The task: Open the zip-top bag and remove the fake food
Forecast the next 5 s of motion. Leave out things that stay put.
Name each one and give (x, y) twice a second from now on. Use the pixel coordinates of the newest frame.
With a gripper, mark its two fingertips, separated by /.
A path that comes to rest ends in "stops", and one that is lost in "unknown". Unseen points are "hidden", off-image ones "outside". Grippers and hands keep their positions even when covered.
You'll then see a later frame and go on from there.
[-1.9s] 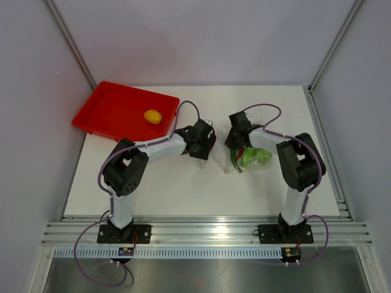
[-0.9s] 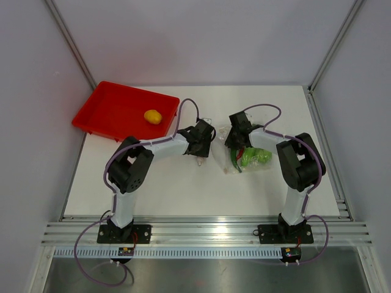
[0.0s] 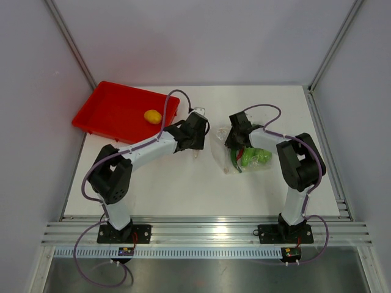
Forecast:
purple eggplant: (198, 142) (178, 127) (154, 121) (136, 109) (131, 113) (128, 118) (138, 120) (145, 122) stops
robot's left gripper: (194, 143)/(201, 144) (176, 132)/(183, 131) (155, 125)/(161, 122) (137, 110)/(142, 106) (129, 123)/(134, 118) (131, 125)/(136, 120) (132, 128)/(139, 120) (127, 121)/(139, 106) (134, 117)/(142, 101) (160, 131)/(170, 118) (170, 141)/(181, 133)

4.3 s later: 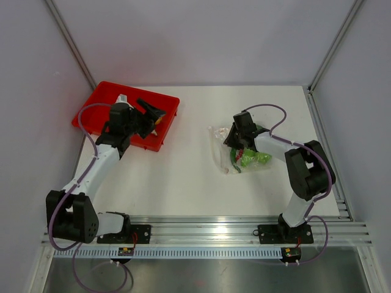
green chili pepper: (235, 158) (235, 158) (235, 158) (235, 158) (235, 158) (235, 158) (235, 158) (235, 158) (234, 157) (231, 155) (227, 153)
dark green bell pepper: (254, 132) (254, 132) (254, 132) (254, 132) (254, 132) (254, 132) (254, 132) (254, 132) (254, 132) (251, 133) (245, 134)
robot's left gripper: (155, 125)/(164, 112) (167, 137)/(178, 128) (177, 142)/(178, 141) (179, 142)/(179, 142) (188, 144)/(188, 144) (203, 145)/(203, 145) (202, 148)/(202, 148) (201, 147)/(201, 147) (201, 146)/(201, 146) (203, 146)/(203, 146) (207, 144)/(207, 144)
robot's right gripper: (225, 143)/(228, 144) (225, 142)/(229, 144) (227, 140)/(231, 142) (226, 140)/(231, 142) (226, 141)/(231, 143) (224, 142)/(229, 145) (220, 141)/(228, 142) (219, 144)/(226, 144) (222, 145)/(222, 145) (219, 137)/(219, 137) (212, 138)/(214, 137)

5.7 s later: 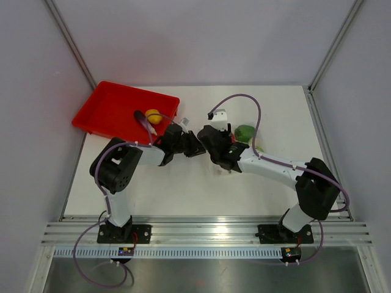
green chili pepper: (225, 154) (224, 155) (224, 155) (220, 153) (217, 151) (216, 149) (211, 147) (196, 144) (181, 133) (161, 115) (133, 105)
long light green gourd: (241, 154) (240, 155) (240, 155) (235, 155) (233, 154) stops
round light green vegetable: (255, 155) (255, 157) (255, 157) (250, 157) stops
robot's left gripper: (208, 150)/(208, 150) (206, 153)/(209, 152) (206, 154)/(210, 152) (211, 154)/(216, 151) (214, 153)/(219, 151) (214, 151)/(217, 150) (208, 150)/(211, 149) (194, 146)/(197, 145) (177, 135)/(181, 134) (158, 119)/(161, 117) (130, 106)/(132, 104)
robot's right gripper: (213, 137)/(224, 136) (238, 133)/(246, 136) (253, 140)/(260, 145) (249, 143)/(256, 148) (247, 144)/(253, 148) (247, 145)/(250, 148) (249, 146)/(249, 146) stops

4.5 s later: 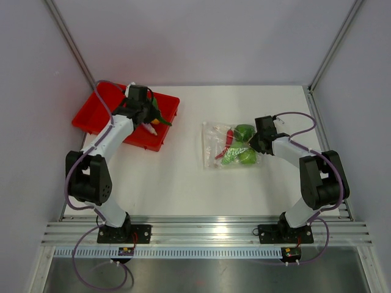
green chili pepper: (159, 114) (130, 104) (121, 116) (122, 117) (129, 122) stops
robot's left gripper: (156, 116)/(159, 114) (128, 107)/(131, 105) (121, 120)/(123, 117) (122, 121)/(124, 118) (124, 123)/(128, 117) (131, 115)/(136, 109) (166, 115)/(171, 110) (183, 141)/(187, 138) (192, 148)/(195, 146) (198, 156)/(200, 156) (204, 156)/(207, 154)

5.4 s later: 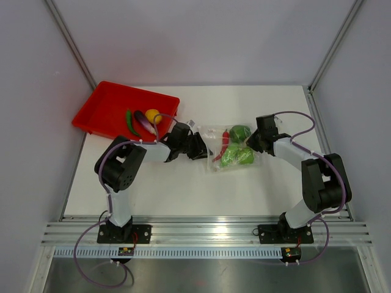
clear zip-top bag: (230, 147) (233, 148) (235, 148) (237, 148) (237, 148) (237, 148) (239, 149) (241, 150) (243, 151) (246, 149) (247, 147)
red chili pepper: (223, 146) (222, 146) (222, 146) (222, 148) (221, 147) (220, 147) (214, 148) (213, 145) (218, 149) (220, 151) (217, 150)
dark green bell pepper: (239, 134) (238, 134) (238, 135) (238, 135) (238, 135) (238, 135) (243, 135) (248, 137) (250, 138) (257, 137) (263, 137)
long light green gourd: (230, 155) (229, 156) (229, 156) (229, 157) (229, 157) (229, 157) (234, 157) (238, 157) (240, 158) (244, 157) (248, 155)
round light green vegetable: (246, 156) (246, 156) (246, 156) (246, 156) (246, 156) (246, 156) (251, 159) (255, 160) (257, 161) (261, 161) (264, 161)
robot's left gripper: (209, 156)/(212, 154) (213, 156)/(218, 154) (212, 158)/(217, 157) (215, 159)/(221, 158) (216, 157)/(221, 157) (217, 156)/(219, 157) (211, 155)/(213, 155) (211, 151)/(213, 152) (215, 157)/(217, 157) (218, 161)/(220, 161) (215, 160)/(217, 160)
robot's right gripper: (248, 144)/(248, 144) (247, 144)/(247, 144) (247, 144)/(247, 144) (248, 144)/(248, 144) (248, 144)/(248, 144) (248, 144)/(248, 144) (256, 145)/(256, 145) (262, 147)/(262, 147) (264, 149)/(264, 149) (267, 148)/(267, 148) (274, 151)/(274, 151)

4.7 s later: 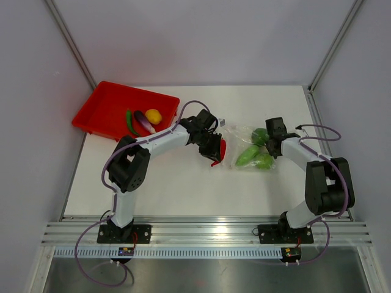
clear zip-top bag: (247, 148) (247, 146) (246, 146) (243, 147) (242, 147) (241, 147) (241, 147) (241, 147) stops
red chili pepper: (221, 152) (209, 144) (190, 127) (159, 113) (139, 112) (124, 113) (122, 118) (117, 123) stops
dark green bell pepper: (261, 137) (263, 137) (261, 136) (258, 136) (256, 136) (255, 136) (255, 136) (255, 136) (253, 135) stops
long light green gourd: (247, 156) (247, 155) (246, 154) (243, 154) (242, 154) (241, 154) stops
round light green vegetable: (264, 161) (264, 161) (261, 161) (258, 160) (257, 160) (257, 160) stops
robot's left gripper: (218, 161)/(220, 161) (210, 150)/(212, 150) (191, 133)/(193, 132) (160, 115)/(162, 114) (141, 108)/(142, 107) (132, 114)/(133, 112) (132, 119)/(134, 117) (134, 120)/(137, 115) (168, 113)/(174, 107) (192, 133)/(197, 130) (200, 147)/(204, 145)
robot's right gripper: (273, 150)/(273, 150) (273, 152)/(273, 152) (268, 150)/(268, 150) (265, 150)/(265, 150) (263, 149)/(263, 149) (262, 149)/(262, 149) (262, 149)/(262, 149) (262, 148)/(262, 148) (260, 147)/(260, 147) stops

